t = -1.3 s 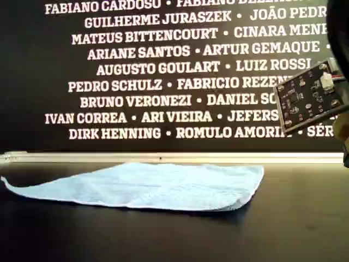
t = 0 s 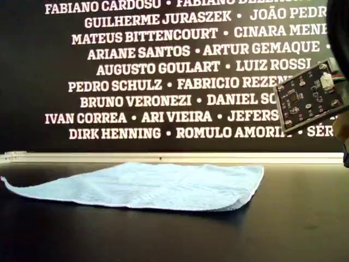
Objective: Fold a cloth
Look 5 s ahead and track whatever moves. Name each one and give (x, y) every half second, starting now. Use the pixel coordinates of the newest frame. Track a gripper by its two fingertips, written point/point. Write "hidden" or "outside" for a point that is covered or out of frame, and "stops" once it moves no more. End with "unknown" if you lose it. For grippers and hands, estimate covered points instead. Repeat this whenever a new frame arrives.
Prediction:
left gripper: outside outside outside outside outside outside outside outside outside (20, 193)/(37, 168) (24, 193)/(39, 175)
right gripper: (348, 166)/(345, 163) (344, 156)/(340, 153) (340, 146)/(335, 142) (333, 137)/(327, 133) (314, 132)/(306, 127) (294, 126)/(284, 121) (287, 173)/(275, 158) (277, 211)/(264, 187) (256, 212)/(242, 187) (234, 213)/(219, 187) (234, 213)/(222, 196)

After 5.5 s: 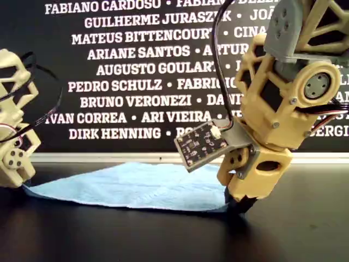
light blue cloth: (153, 187) (145, 188) (137, 191) (136, 192) (142, 186) (143, 177) (149, 170) (157, 165) (158, 168) (154, 175) (154, 175)
left gripper: (25, 193)/(29, 187) (5, 199)/(8, 194) outside outside (45, 170)/(50, 164) (74, 164)/(78, 159) (89, 161)/(93, 158) (93, 154)/(97, 150) (94, 158)/(99, 150) (95, 169)/(101, 154) (95, 142)/(101, 130)
right gripper: (233, 213)/(228, 207) (233, 213)/(228, 208) (243, 206)/(238, 200) (245, 206)/(240, 201) (228, 160)/(223, 156) (233, 151)/(228, 148) (230, 140)/(225, 137) (239, 133)/(235, 131) (246, 138)/(241, 132) (249, 148)/(242, 137) (267, 92)/(260, 82)

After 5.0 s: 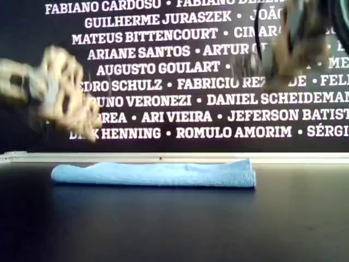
left gripper: (95, 142)/(101, 130) (44, 60)/(55, 46) outside outside outside outside outside (61, 177)/(70, 149) (69, 189)/(79, 161) (67, 187)/(77, 160) (70, 185)/(81, 160)
right gripper: (267, 92)/(260, 82) (277, 42)/(269, 36) outside outside (307, 119)/(300, 115) (288, 160)/(282, 155) (255, 180)/(250, 173) (247, 180)/(242, 169) (246, 182)/(240, 164) (248, 190)/(240, 165) (242, 189)/(234, 165)

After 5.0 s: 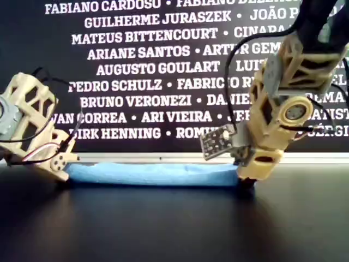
light blue cloth: (155, 175) (156, 175) (158, 175) (160, 172) (158, 173) (154, 185) (151, 192) stops
left gripper: (70, 185)/(81, 160) (70, 184)/(77, 171) (67, 181)/(71, 176) (53, 173)/(58, 169) (36, 176)/(40, 172) (20, 192)/(25, 187) (11, 202)/(16, 196) outside outside outside outside
right gripper: (242, 189)/(234, 165) (242, 189)/(237, 176) (246, 183)/(242, 178) (252, 166)/(247, 163) (257, 166)/(252, 162) (268, 192)/(262, 187) (284, 193)/(277, 186) (309, 156)/(299, 146) (334, 120)/(322, 106) (347, 112)/(336, 96) outside

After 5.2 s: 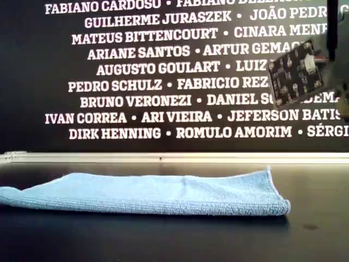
light blue cloth: (149, 194) (149, 194) (149, 194) (149, 194) (149, 194) (149, 195) (143, 190) (121, 182) (93, 180) (76, 181) (72, 188)
right gripper: outside (348, 217)/(330, 191) (308, 212)/(292, 178) (292, 217)/(278, 186) (286, 219)/(272, 193) (282, 218)/(272, 203) (241, 183)/(235, 177) (140, 134)/(134, 131) (61, 132)/(56, 129) (30, 134)/(26, 126) (72, 126)/(66, 115)

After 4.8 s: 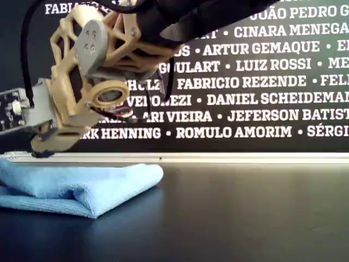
right gripper: (36, 157)/(31, 144) (125, 81)/(119, 70) outside outside outside outside outside outside outside outside outside

